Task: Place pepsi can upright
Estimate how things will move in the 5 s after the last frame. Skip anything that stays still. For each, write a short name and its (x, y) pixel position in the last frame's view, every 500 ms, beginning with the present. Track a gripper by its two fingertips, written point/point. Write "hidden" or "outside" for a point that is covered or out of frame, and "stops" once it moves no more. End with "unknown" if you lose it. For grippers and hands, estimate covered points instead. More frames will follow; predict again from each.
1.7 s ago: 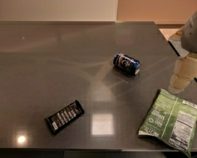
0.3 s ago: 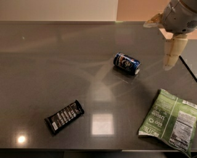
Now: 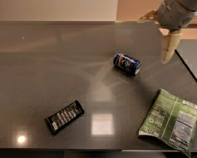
robot gripper: (138, 22)/(163, 63) (131, 26)/(164, 62) (124, 34)/(165, 61) (119, 43)/(165, 59) (116, 46)/(162, 57) (113, 49)/(160, 55) (111, 55)/(156, 54) (111, 61)/(151, 54) (113, 66)/(149, 55) (115, 70)/(146, 56) (116, 73)/(144, 58)

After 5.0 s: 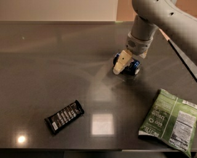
blue pepsi can: (127, 64) (126, 64) (125, 64) (123, 64) (118, 64) (114, 67) (114, 66) (114, 63) (112, 62) (114, 59) (115, 50)
robot gripper: (116, 73)/(144, 58) (119, 74)/(138, 60) (122, 74)/(132, 63) (121, 74)/(131, 63) (115, 75)/(126, 63) (108, 76)/(125, 67) (104, 73)/(126, 68) (102, 68)/(125, 68) (100, 66)/(123, 67) (101, 62)/(124, 65) (103, 51)/(124, 58)

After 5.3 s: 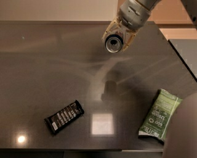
blue pepsi can: (115, 41) (115, 37) (116, 40) (115, 46) (113, 51) (111, 53) (110, 53) (113, 64) (115, 73) (114, 74) (114, 76)
robot gripper: (103, 42)/(123, 51) (103, 36)/(122, 49) (103, 36)/(121, 53) (103, 40)/(119, 60) (101, 44)/(114, 65) (99, 45)/(111, 67) (98, 45)/(110, 67) (102, 54)/(113, 76) (105, 61)/(114, 84) (105, 62)/(113, 84) (106, 62)/(112, 84)

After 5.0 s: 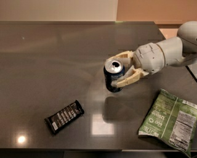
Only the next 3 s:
blue pepsi can: (114, 76) (117, 75) (119, 75) (121, 73) (122, 73) (123, 72) (124, 72)
robot gripper: (106, 62)/(112, 84) (110, 61)/(114, 83) (113, 60)/(117, 81) (115, 59)/(118, 79) (117, 59)/(119, 78) (118, 58)/(120, 77) (120, 51)/(132, 93)

